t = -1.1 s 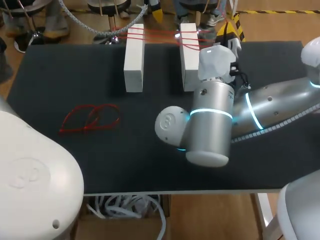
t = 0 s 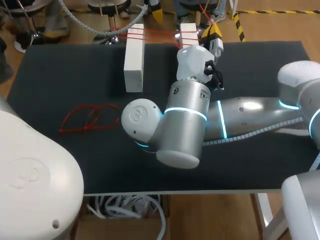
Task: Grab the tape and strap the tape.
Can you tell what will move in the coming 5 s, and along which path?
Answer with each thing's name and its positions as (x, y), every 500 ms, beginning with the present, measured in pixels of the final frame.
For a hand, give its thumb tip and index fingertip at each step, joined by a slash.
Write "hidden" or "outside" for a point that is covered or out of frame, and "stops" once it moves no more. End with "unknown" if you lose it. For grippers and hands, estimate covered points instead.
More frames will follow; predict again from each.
red zip tie: (201, 29) (199, 22) (200, 12) (204, 13) (201, 10) (197, 9) (194, 7) (191, 8) (189, 9) (188, 10) (188, 11)
robot's right gripper: (214, 29) (204, 21) (204, 11) (211, 13) (210, 9) (201, 10) (199, 4) (192, 7) (188, 8) (186, 9) (184, 10)

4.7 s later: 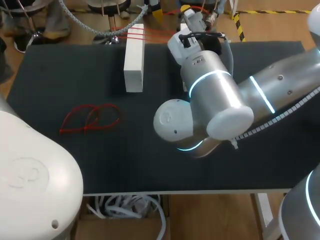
red zip tie: (188, 10) (187, 11) (187, 12) (187, 14) (188, 17) (188, 19) (184, 21) (181, 23) (174, 36) (140, 53) (110, 63)
white handheld controller: hidden hidden hidden hidden hidden hidden hidden hidden (305, 70) (279, 58) (254, 47)
human hand: outside outside outside outside outside outside outside outside (313, 61)/(303, 76) (287, 49)/(276, 65) (261, 37)/(250, 54)
robot's left gripper: (159, 16) (159, 16) (159, 16) (159, 16) (159, 16) (159, 16) (159, 16) (159, 16) (156, 20) (118, 47) (64, 43)
robot's right gripper: (185, 10) (183, 11) (181, 11) (176, 12) (171, 13) (168, 15) (173, 13) (195, 16) (204, 10) stops

